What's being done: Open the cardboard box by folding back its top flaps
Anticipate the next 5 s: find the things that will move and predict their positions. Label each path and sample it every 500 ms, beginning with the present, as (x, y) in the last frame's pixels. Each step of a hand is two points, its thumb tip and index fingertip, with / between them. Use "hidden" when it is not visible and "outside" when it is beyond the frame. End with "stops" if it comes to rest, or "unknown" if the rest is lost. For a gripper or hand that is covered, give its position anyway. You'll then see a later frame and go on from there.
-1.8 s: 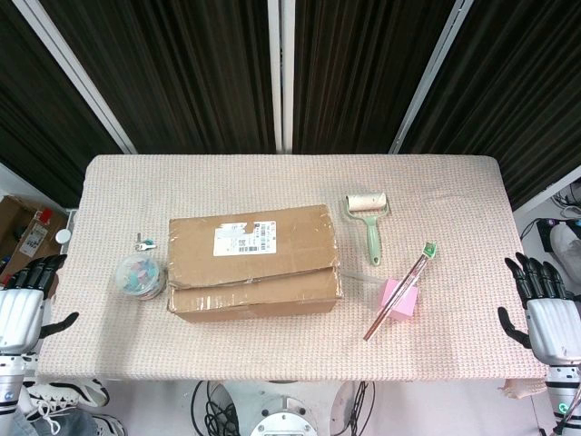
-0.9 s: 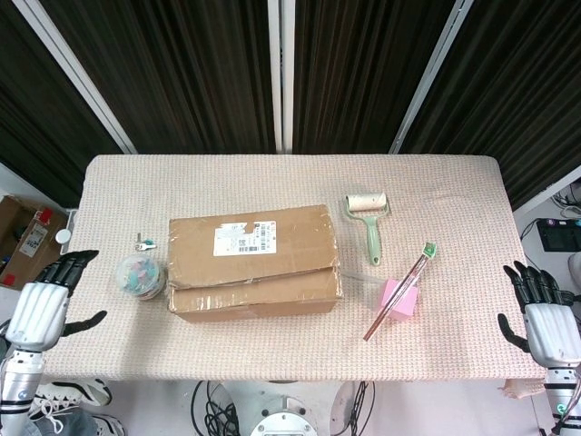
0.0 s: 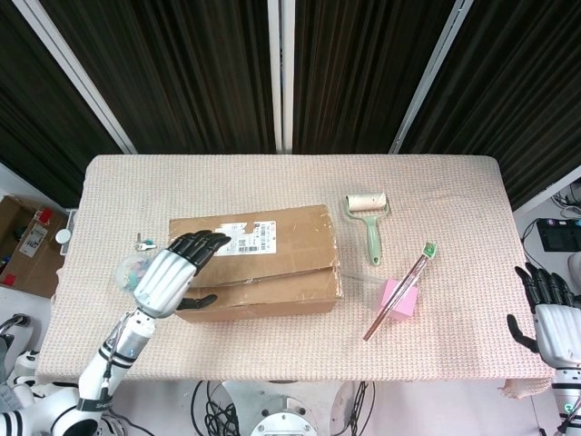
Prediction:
left robot hand: (217, 297)/(231, 239) (212, 288)/(231, 232) (200, 218)/(203, 157) (174, 195)/(168, 130) (112, 257)/(98, 194) (74, 315)/(51, 255) (73, 328)/(45, 269) (74, 334)/(46, 275) (70, 336)/(42, 278) stops
right robot hand: (509, 315)/(516, 267) (510, 313)/(517, 266) (509, 311)/(516, 264) (508, 303)/(517, 256) (488, 266)/(490, 216) (401, 224)/(384, 177) (318, 219)/(290, 185) (271, 231)/(242, 210) (272, 231)/(246, 215) (275, 233)/(254, 218) (278, 226)/(260, 219)

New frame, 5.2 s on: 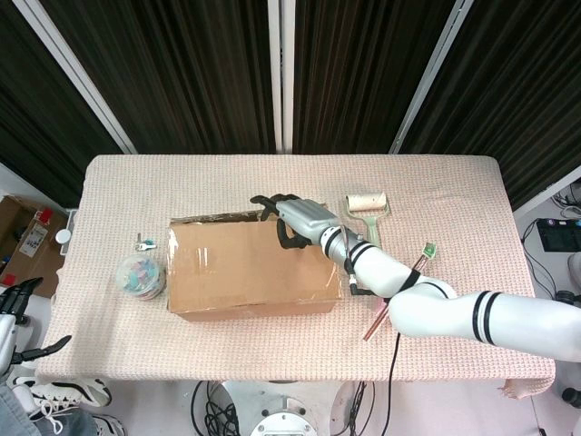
brown cardboard box: (253, 263) (251, 263) (251, 264) (254, 275) (255, 280) (255, 280) (261, 278) (269, 276) (273, 275) (280, 272) (287, 271)
left robot hand: (71, 337)/(43, 278) (76, 333)/(49, 274) (77, 324)/(48, 263) (79, 326)/(51, 264) (78, 327)/(49, 266) (75, 328)/(45, 267) (76, 328)/(46, 267) (82, 327)/(54, 266) (91, 326)/(66, 265) (99, 326)/(76, 264) (115, 320)/(98, 257)
right robot hand: (279, 222)/(261, 219) (300, 218)/(289, 234) (305, 277)/(297, 303) (301, 282)/(267, 273) (283, 288)/(242, 265) (271, 291)/(239, 270) (275, 287)/(253, 266) (291, 272)/(270, 248) (334, 252)/(314, 220) (392, 238)/(367, 217) (461, 223)/(423, 177)

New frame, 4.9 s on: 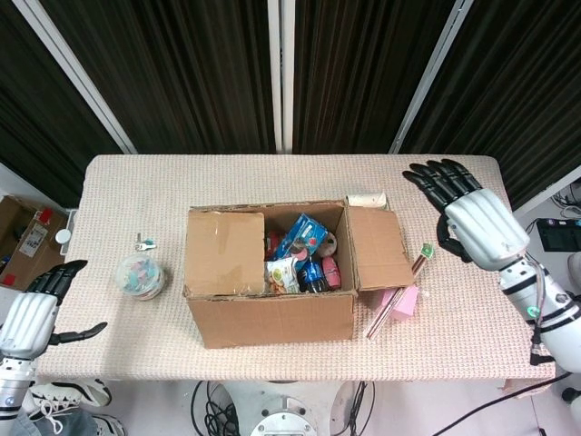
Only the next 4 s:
brown cardboard box: (287, 271) (287, 271) (287, 271) (287, 271) (287, 271) (283, 270) (272, 269) (266, 269) (253, 269)
left robot hand: (107, 323)/(87, 262) (163, 308)/(162, 244) (263, 301)/(289, 250) (281, 298)/(297, 250) (276, 298)/(283, 253) (266, 295)/(268, 251) (244, 289)/(245, 242) (194, 278)/(188, 229) (106, 256)/(109, 212)
right robot hand: (443, 218)/(403, 173) (514, 240)/(482, 189) outside outside outside outside outside outside outside

